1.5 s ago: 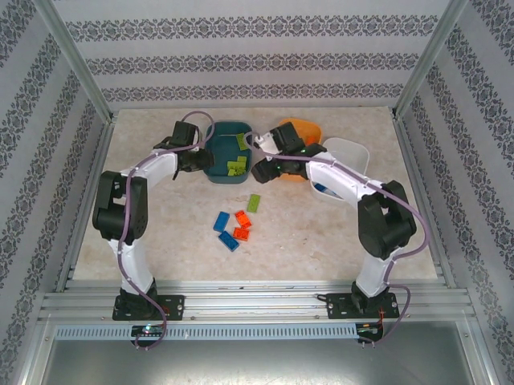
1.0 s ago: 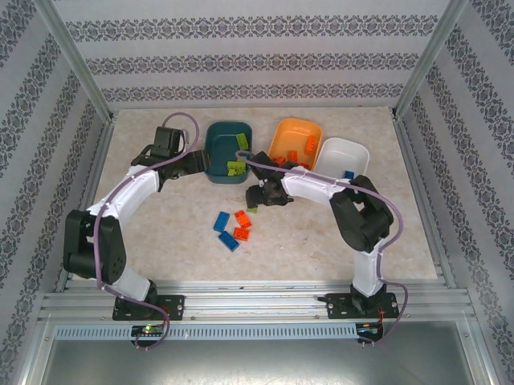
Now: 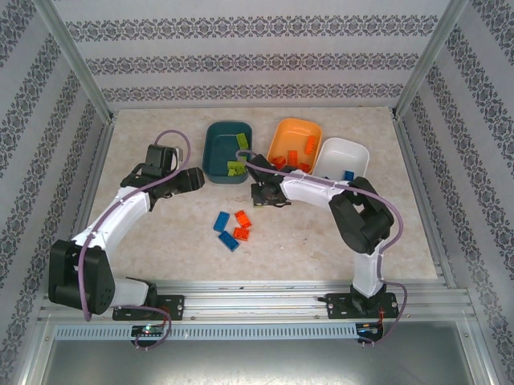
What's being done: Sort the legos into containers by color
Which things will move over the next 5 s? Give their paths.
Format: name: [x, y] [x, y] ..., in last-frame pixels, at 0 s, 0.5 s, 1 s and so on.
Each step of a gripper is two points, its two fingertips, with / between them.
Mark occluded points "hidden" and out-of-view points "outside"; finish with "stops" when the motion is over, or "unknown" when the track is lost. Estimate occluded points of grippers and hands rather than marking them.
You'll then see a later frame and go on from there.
green lego brick: [259, 198] [259, 194] [259, 189] [259, 184] hidden [222, 140] stops
blue lego brick: [221, 221] [221, 221] [221, 221] [221, 221] [221, 221] hidden hidden hidden hidden [171, 169] [204, 162]
blue lego brick: [229, 241] [229, 241] [229, 241] [229, 241] [229, 241] [229, 241] [228, 240] [225, 238] [221, 236] [224, 228] [254, 198]
robot's left gripper: [179, 182]/[199, 178] [178, 187]/[198, 183] [178, 190]/[198, 186] [191, 207]/[210, 205] [206, 223]/[225, 224] [210, 225]/[218, 226] [189, 198]/[197, 198] [219, 159]/[227, 160] [208, 151]/[216, 151] [162, 186]/[171, 184] [171, 190]/[179, 188]
robot's right gripper: [262, 198]/[265, 198] [255, 186]/[271, 185] [255, 197]/[264, 196] [255, 183]/[257, 183] [241, 147]/[255, 146] [252, 208]/[266, 204] [229, 252]/[240, 243] [221, 247]/[233, 237] [219, 242]/[232, 228] [209, 238]/[218, 225] [223, 227]/[228, 222]

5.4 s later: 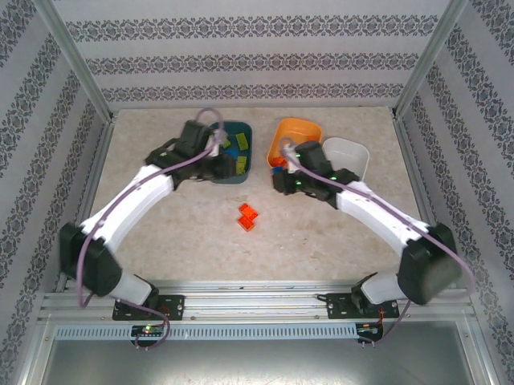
blue lego brick: [230, 156] [265, 158] [300, 160] [335, 162] stops
blue lego brick: [278, 173] hidden hidden hidden [339, 194] hidden hidden hidden hidden hidden hidden
orange lego brick: [248, 212] [248, 212] [248, 212] [248, 212] [248, 212] [248, 212] [248, 212] [256, 210] [270, 208] [284, 207] [291, 178]
robot's left gripper: [227, 169]/[234, 169] [305, 154]/[311, 155] [324, 170]/[334, 169] [299, 168]/[319, 170] [204, 189]/[228, 189] [196, 220]/[219, 218] [194, 221]/[217, 218] [189, 222]/[212, 218] [193, 223]/[215, 219] [200, 221]/[221, 218] [210, 223]/[232, 222]
robot's right gripper: [274, 180]/[281, 179] [333, 177]/[347, 182] [345, 168]/[362, 175] [320, 182]/[338, 185] [264, 220]/[282, 213] [248, 222]/[266, 213] [241, 213]/[258, 205] [251, 206]/[263, 201] [262, 210]/[270, 208] [277, 201]/[284, 199] [298, 161]/[305, 162]

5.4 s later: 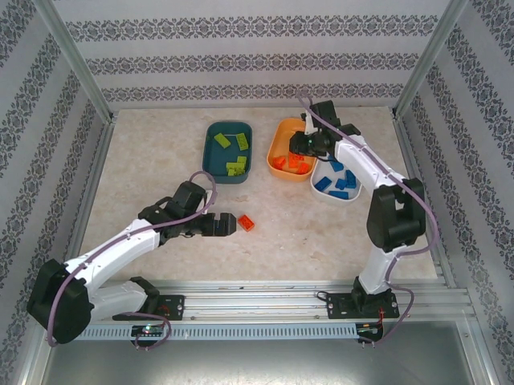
orange lego brick: [246, 223] [246, 223] [246, 223] [246, 223] hidden hidden hidden [296, 158] [295, 143] [288, 138] [287, 137]
robot's left gripper: [209, 225]/[233, 226] [204, 225]/[229, 226] [199, 222]/[225, 222] [195, 224]/[217, 215] [189, 221]/[211, 212] [185, 223]/[207, 214] [184, 223]/[206, 214] [183, 224]/[205, 214] [181, 226]/[203, 216] [180, 224]/[202, 215] [165, 218]/[188, 206]
robot's right gripper: [293, 147]/[300, 148] [288, 140]/[300, 142] [277, 167]/[292, 166] [256, 226]/[270, 218] [245, 229]/[259, 220] [242, 228]/[251, 222] [248, 225]/[253, 221] [282, 164]/[289, 164] [294, 133]/[302, 135] [289, 132]/[312, 138] [316, 150]/[343, 154]

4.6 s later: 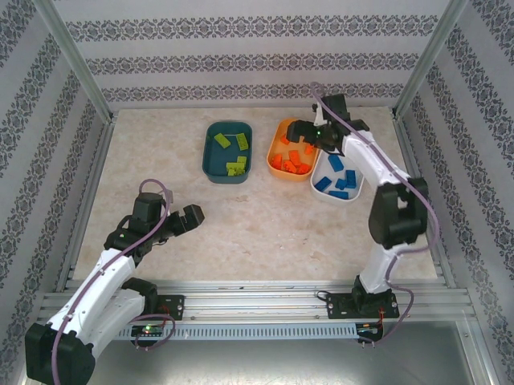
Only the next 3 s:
robot's left gripper: [178, 224]/[200, 214] [161, 215]/[185, 203] [152, 195]/[178, 186] [146, 183]/[176, 178] [141, 178]/[171, 177] [152, 180]/[180, 181] [146, 182]/[174, 180]
robot's right gripper: [292, 135]/[316, 141] [325, 156]/[353, 158] [334, 170]/[364, 169] [331, 177]/[359, 177] stops

